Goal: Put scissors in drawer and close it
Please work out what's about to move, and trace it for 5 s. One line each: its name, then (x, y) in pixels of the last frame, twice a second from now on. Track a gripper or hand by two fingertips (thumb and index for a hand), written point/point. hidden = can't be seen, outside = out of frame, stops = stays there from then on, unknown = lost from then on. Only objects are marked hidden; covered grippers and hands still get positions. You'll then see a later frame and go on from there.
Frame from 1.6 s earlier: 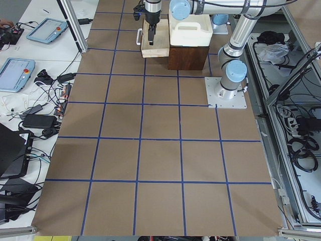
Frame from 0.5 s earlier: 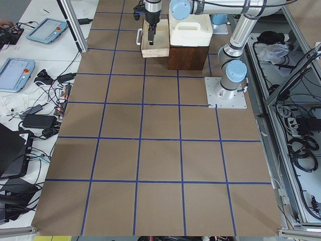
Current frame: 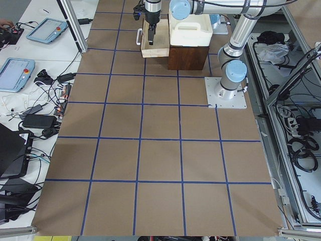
robot's right gripper: outside outside outside (158, 1)/outside (159, 1)/(151, 1) (158, 1)/(151, 1) (156, 2)/(153, 2) (156, 0)/(153, 0) outside outside outside

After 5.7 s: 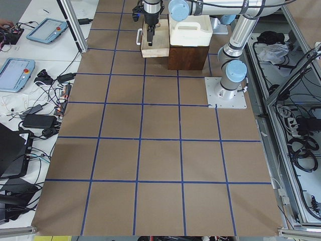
orange-handled scissors: (155, 22) (155, 29) (155, 36) (155, 39) (155, 41) stops
human hand: (7, 29)/(13, 27) (6, 28)/(13, 27) (6, 28)/(13, 27) (6, 28)/(12, 27) (5, 28)/(12, 27) (4, 26)/(9, 24) (2, 23)/(5, 21) outside outside outside outside
robot's left gripper: (150, 46)/(153, 36) (150, 47)/(152, 37) (148, 47)/(151, 36) (149, 46)/(151, 35) (150, 45)/(153, 35) (151, 45)/(153, 35) (148, 48)/(151, 38) (148, 50)/(151, 40) (147, 50)/(149, 40) (142, 46)/(145, 36) (135, 43)/(136, 33)
robot's right gripper: (154, 21)/(150, 21) (155, 32)/(151, 32) (155, 34)/(151, 34) (156, 34)/(149, 34) (157, 25)/(144, 24) (154, 2)/outside outside outside outside outside outside

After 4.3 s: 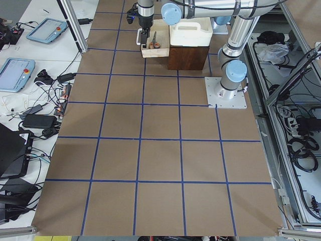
robot's left gripper: (144, 48)/(147, 37) (137, 44)/(139, 34) (132, 43)/(133, 33) (129, 46)/(129, 37) (130, 51)/(130, 42) (134, 53)/(133, 44) (136, 51)/(135, 43) (138, 50)/(137, 42) stops

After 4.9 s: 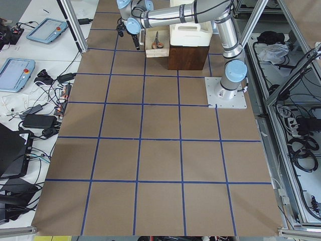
orange-handled scissors: (157, 42) (158, 42) (158, 42) (159, 42) (162, 42) (164, 42) (167, 42) (169, 42) hidden hidden hidden
wooden drawer with white handle: (159, 39) (159, 39) (160, 39) (161, 39) (164, 38) (167, 38) (170, 38) (173, 38) (176, 38) (178, 38) (179, 38)
robot's left gripper: (139, 49)/(136, 41) (140, 50)/(137, 42) (142, 50)/(139, 43) (144, 49)/(141, 41) (147, 48)/(144, 41) (150, 47)/(147, 41) (153, 47)/(150, 41) (156, 47)/(153, 41) (160, 47)/(157, 41) (162, 47)/(159, 41) (163, 47)/(161, 42)

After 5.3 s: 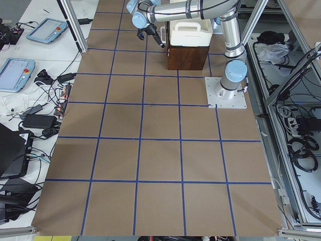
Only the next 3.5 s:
robot's left gripper: (164, 47)/(162, 42) (165, 47)/(162, 42) (156, 45)/(153, 39) (141, 44)/(139, 35) (135, 40)/(136, 30) (138, 41)/(139, 30) (143, 43)/(144, 33) (145, 43)/(146, 33)

